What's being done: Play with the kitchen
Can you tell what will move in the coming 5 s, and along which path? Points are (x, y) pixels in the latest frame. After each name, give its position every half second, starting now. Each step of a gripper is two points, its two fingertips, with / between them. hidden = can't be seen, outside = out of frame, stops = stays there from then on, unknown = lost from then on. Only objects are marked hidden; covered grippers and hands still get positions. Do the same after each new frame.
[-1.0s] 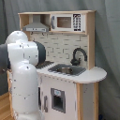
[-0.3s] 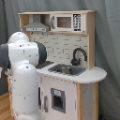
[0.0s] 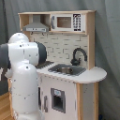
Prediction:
white toy oven door with window: (26, 100) (26, 100) (26, 100) hidden hidden hidden hidden (8, 106) (4, 105) (2, 103) (1, 103)
robot gripper: (22, 89)/(30, 89) (24, 92)/(31, 92) (26, 95)/(33, 95) (25, 97)/(32, 97) (24, 100)/(31, 100) (18, 103)/(24, 103) (12, 105)/(18, 105) (6, 106)/(11, 106) (0, 106)/(5, 107) outside outside

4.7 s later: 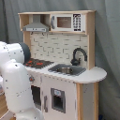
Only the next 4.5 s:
robot gripper: outside outside outside outside (0, 101)/(4, 94) (0, 100)/(4, 93) (0, 100)/(5, 93) (2, 98)/(7, 91) (4, 96)/(9, 89) (6, 95)/(10, 87)

